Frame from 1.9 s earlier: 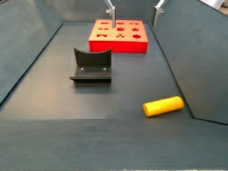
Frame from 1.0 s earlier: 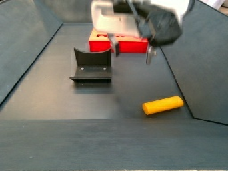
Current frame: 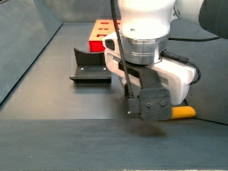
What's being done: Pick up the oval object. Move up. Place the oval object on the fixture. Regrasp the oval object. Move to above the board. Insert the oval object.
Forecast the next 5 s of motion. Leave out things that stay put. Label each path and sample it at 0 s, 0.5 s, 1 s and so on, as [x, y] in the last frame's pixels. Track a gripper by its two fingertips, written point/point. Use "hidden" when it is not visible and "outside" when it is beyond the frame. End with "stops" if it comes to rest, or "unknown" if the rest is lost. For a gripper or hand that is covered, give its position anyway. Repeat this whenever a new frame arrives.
yellow oval peg: [174, 113] [168, 109] stops
gripper: [128, 94]/[152, 108] [130, 81]/[155, 96] [135, 81]/[156, 98] [138, 77]/[151, 97] [141, 79]/[150, 101] [143, 86]/[149, 109] [145, 88]/[149, 111] [149, 89]/[151, 113] [149, 91]/[151, 114] [155, 90]/[155, 112] [155, 93]/[154, 115]

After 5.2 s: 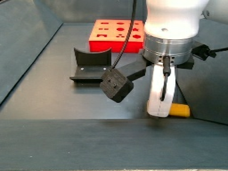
yellow oval peg: [168, 109] [168, 109] [168, 108] [169, 104] [168, 104] [169, 100] [169, 95] [173, 85] [178, 71] [188, 51] [165, 31]
gripper: [155, 92]/[154, 115] [155, 92]/[154, 115] [156, 93]/[155, 116] [156, 98]/[156, 109] [155, 98]/[155, 109] [153, 97]/[152, 107] [155, 89]/[155, 99] [157, 79]/[157, 89] [160, 66]/[161, 76] [167, 46]/[168, 55] [146, 29]/[149, 36]

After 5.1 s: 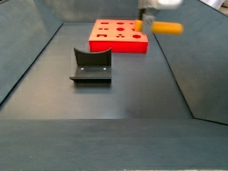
yellow oval peg: [159, 27] [139, 21] [119, 16] [103, 12] [94, 13] [91, 15] [92, 22] [93, 41] hidden [93, 62] [93, 62]
gripper: [140, 26]/[144, 32] [119, 14]/[125, 19] [104, 11]/[113, 15] [88, 17]/[101, 22] [82, 21]/[97, 23] [83, 22]/[98, 22] [85, 28]/[99, 28] [87, 50]/[100, 49] [87, 67]/[98, 67] [78, 68]/[104, 69] [74, 52]/[102, 53]

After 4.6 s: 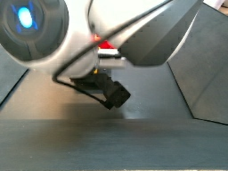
gripper: [77, 65]/[103, 65] [74, 48]/[102, 49] [72, 35]/[102, 34] [74, 6]/[104, 4] [75, 7]/[104, 4] [74, 8]/[105, 5] [75, 7]/[106, 5] [74, 5]/[106, 4] [74, 5]/[106, 2] [79, 28]/[108, 25] [81, 48]/[108, 46]

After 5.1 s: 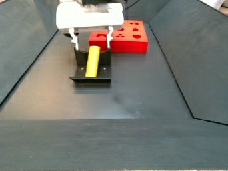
yellow oval peg: [93, 62] [93, 62] [93, 62] [96, 43] [96, 21] [96, 2] hidden hidden hidden hidden hidden
gripper: [81, 51]/[108, 49] [81, 58]/[106, 56] [88, 57]/[100, 56] [90, 39]/[102, 38] [90, 15]/[103, 15] outside outside outside outside outside outside

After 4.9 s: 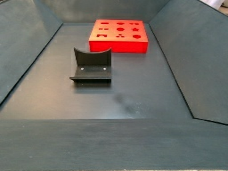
yellow oval peg: hidden hidden [127, 1] [127, 1] [122, 4] [119, 6] [119, 8] [120, 10] [120, 13] [121, 18] [118, 22]
gripper: outside outside outside outside outside [112, 4]/[121, 3] [114, 4]/[122, 3] [115, 7]/[123, 6] [116, 11]/[123, 9] [116, 15]/[124, 14] [113, 19]/[121, 18]

